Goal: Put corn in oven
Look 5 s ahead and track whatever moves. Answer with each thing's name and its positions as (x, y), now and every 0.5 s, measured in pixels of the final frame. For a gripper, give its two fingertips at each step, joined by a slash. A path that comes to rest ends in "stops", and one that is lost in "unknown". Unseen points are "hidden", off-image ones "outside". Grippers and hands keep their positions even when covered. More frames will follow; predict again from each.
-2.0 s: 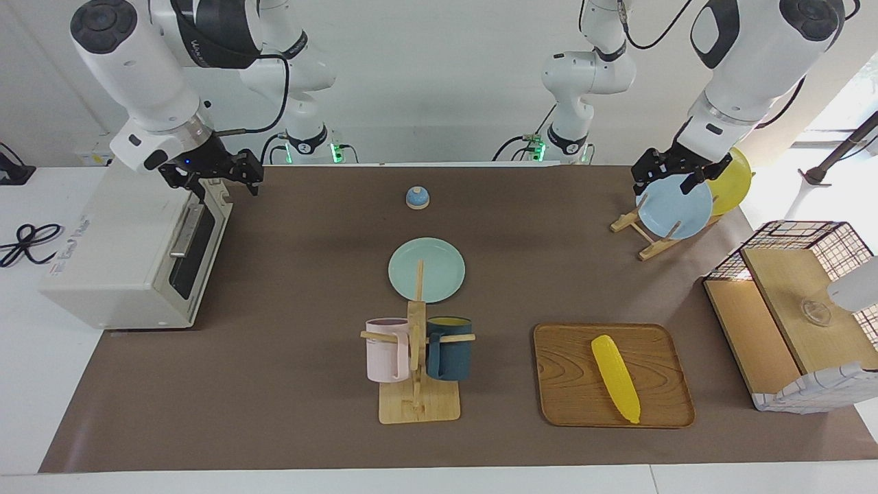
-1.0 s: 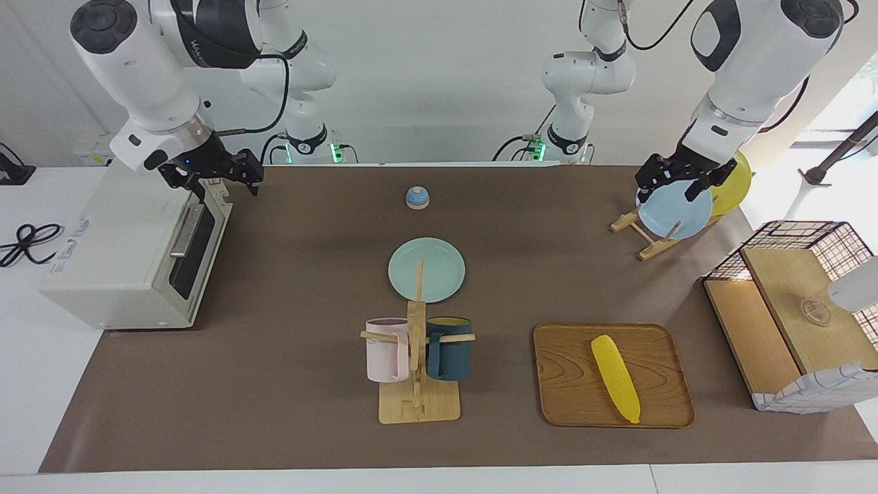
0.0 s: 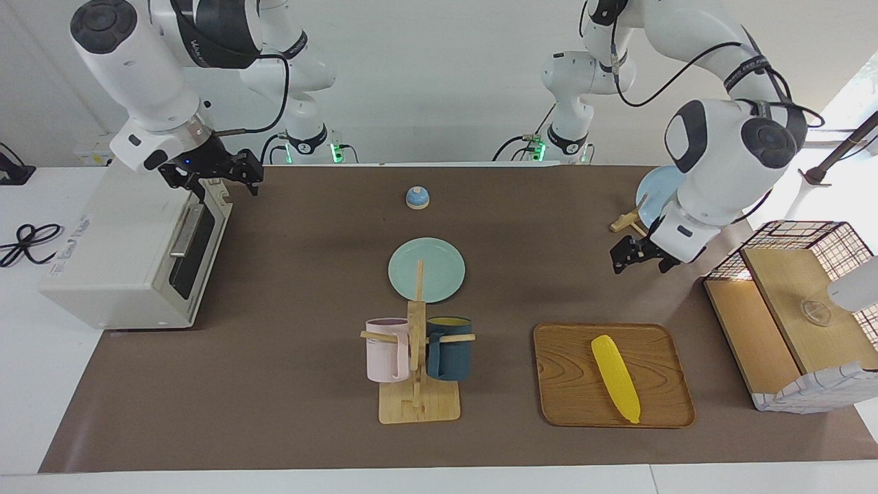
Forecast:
yellow corn cob: (616, 377) (616, 377) (616, 377) (616, 377) (617, 376) (614, 358) (546, 301) (482, 278) (445, 270) (434, 268) (432, 267)
oven door with glass window: (198, 251) (198, 251) (198, 251) (198, 251) (198, 251) (198, 251) (198, 251) (202, 252) (214, 256) (230, 264) (237, 268)
robot's left gripper: (621, 270)/(663, 268) (606, 329)/(647, 327) (607, 361)/(647, 359) (600, 372)/(639, 370) (602, 373)/(626, 372) (597, 355)/(619, 352) (529, 298)/(551, 293) (456, 274)/(477, 271) (423, 261)/(444, 260) (417, 266)/(437, 265) (413, 265)/(447, 263)
robot's right gripper: (204, 195)/(253, 192) (204, 195)/(253, 192) (204, 195)/(253, 192) (205, 197)/(254, 193) (193, 212)/(220, 211) (186, 231)/(186, 231) (186, 234)/(187, 235) (194, 236)/(195, 236) (241, 250)/(242, 250) (268, 266)/(268, 266) (278, 276)/(279, 276)

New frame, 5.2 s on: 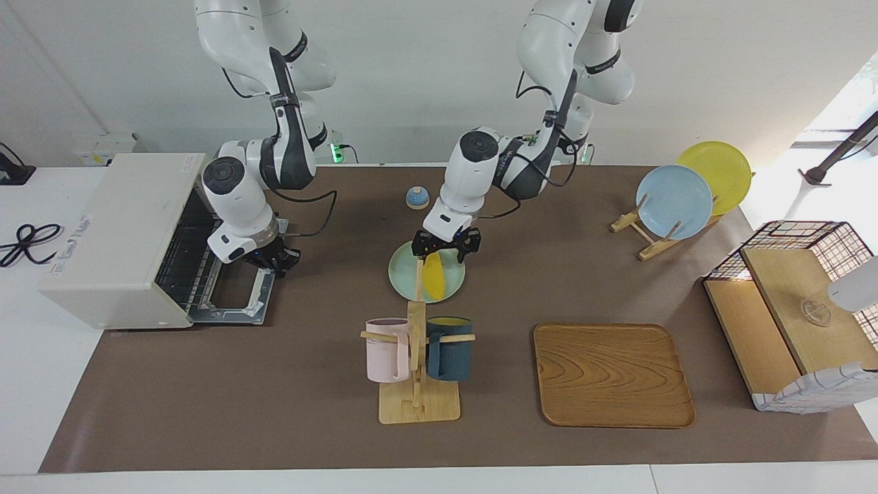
yellow corn cob: (431, 266) (431, 266) (431, 266) (431, 266) (427, 263) (398, 258) (303, 262) (216, 256) (189, 250) stops
light green plate: (427, 269) (427, 269) (427, 269) (427, 269) (423, 266) (394, 260) (301, 261) (219, 255) (195, 250) stops
robot's left gripper: (424, 266)/(459, 264) (512, 269)/(550, 264) (596, 265)/(636, 260) (633, 218)/(676, 216) (631, 193)/(674, 191) (636, 192)/(681, 192) stops
robot's right gripper: (282, 275)/(282, 275) (349, 262)/(349, 262) (442, 242)/(454, 241) (460, 261)/(480, 261) (455, 266)/(464, 266) (438, 258)/(439, 258) (349, 264)/(350, 264) (247, 247)/(249, 248) (227, 245)/(229, 245) (221, 244)/(223, 244) (219, 243)/(228, 244)

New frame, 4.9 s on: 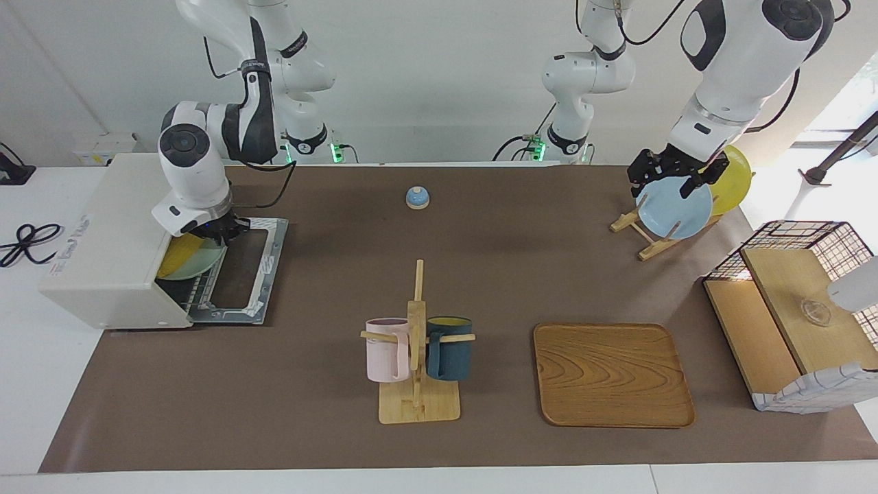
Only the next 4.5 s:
oven door with glass window: (240, 270) (240, 270) (240, 270) (240, 270) (240, 270) (211, 255) (201, 252) stops
robot's right gripper: (219, 243)/(227, 243) (233, 246)/(243, 246) (285, 265)/(286, 265) (280, 274)/(280, 274) (278, 274)/(279, 274) (232, 245)/(233, 245) (200, 229)/(200, 229) (196, 202)/(199, 202) (209, 201)/(247, 197) (218, 199)/(266, 194)

